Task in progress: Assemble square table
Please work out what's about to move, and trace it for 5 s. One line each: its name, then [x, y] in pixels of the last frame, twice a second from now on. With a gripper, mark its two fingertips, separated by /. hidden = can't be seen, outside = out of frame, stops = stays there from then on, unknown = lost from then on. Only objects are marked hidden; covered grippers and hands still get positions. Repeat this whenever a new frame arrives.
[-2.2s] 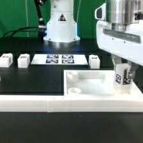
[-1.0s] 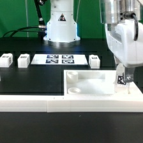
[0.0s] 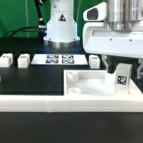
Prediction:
white square tabletop: [98, 85] [98, 85] [98, 84] [98, 83] [98, 82] [97, 85] stops
gripper: [114, 73]/[135, 76] [118, 73]/[126, 77] [120, 73]/[123, 77] [122, 72]/[121, 77] [123, 72]/[121, 77] [123, 70]/[120, 81] [123, 70]/[120, 81] [123, 70]/[120, 81] [119, 53]/[126, 61] [118, 53]/[134, 59] [109, 49]/[132, 53]

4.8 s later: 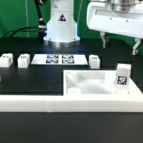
white table leg with tags: [94, 61] [94, 61] [94, 61] [94, 61] [94, 61] [94, 61] [94, 61] [94, 61] [93, 58] [90, 48] [86, 37]
gripper: [110, 48]/[132, 53] [106, 51]/[130, 53] [93, 64]/[114, 63] [93, 62]/[113, 61] [90, 56]/[109, 55] [88, 60]/[106, 60] [87, 60]/[105, 61] [91, 61]/[99, 61] [90, 61]/[98, 61] [83, 40]/[92, 39] [81, 36]/[90, 35]

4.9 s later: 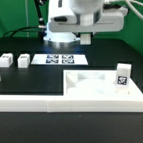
white table leg with tags: [86, 38] [85, 35] [84, 41] [76, 45] [65, 46] [69, 54] [69, 58] [72, 65] [73, 71] [73, 74] [73, 77]
gripper: [80, 36]/[90, 36] [79, 29]/[91, 28] [78, 33]/[89, 32] [66, 33]/[80, 31] [56, 33]/[69, 33] [56, 39]/[70, 39] [61, 44]/[74, 44] [63, 56]/[76, 56] [67, 59]/[79, 59] [69, 64]/[81, 65] [66, 66]/[79, 66]

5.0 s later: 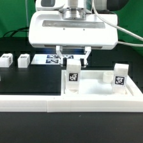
white table leg with tags: [120, 80] [120, 80] [120, 80] [120, 80] [120, 80] [120, 80] [120, 80] [121, 80] [123, 80] stops
gripper: [66, 66]/[79, 66] [59, 65]/[86, 66] [58, 66]/[87, 66] [65, 69]/[94, 66] [61, 71]/[90, 69] [54, 71]/[83, 72] [57, 72]/[80, 72] [63, 72]/[75, 73] [68, 70]/[75, 74] [69, 69]/[69, 73] [67, 67]/[79, 73]

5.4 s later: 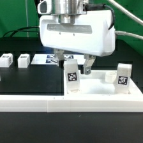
gripper: [63, 68]/[83, 72] [58, 66]/[85, 65] [57, 68]/[85, 66] [63, 71]/[88, 70] [70, 70]/[80, 71] [77, 71]/[84, 74] [81, 72]/[81, 75] [72, 70]/[82, 76] [67, 71]/[87, 74] [61, 73]/[89, 73] [68, 72]/[79, 73]

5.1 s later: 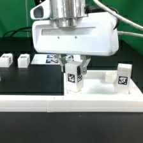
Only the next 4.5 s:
gripper: [69, 72]/[79, 74] [77, 71]/[77, 75] [77, 71]/[75, 77] [70, 72]/[85, 77] [64, 75]/[92, 76] [69, 75]/[80, 77] [74, 74]/[75, 79] [75, 73]/[72, 83] [66, 75]/[81, 82] [58, 73]/[85, 74]

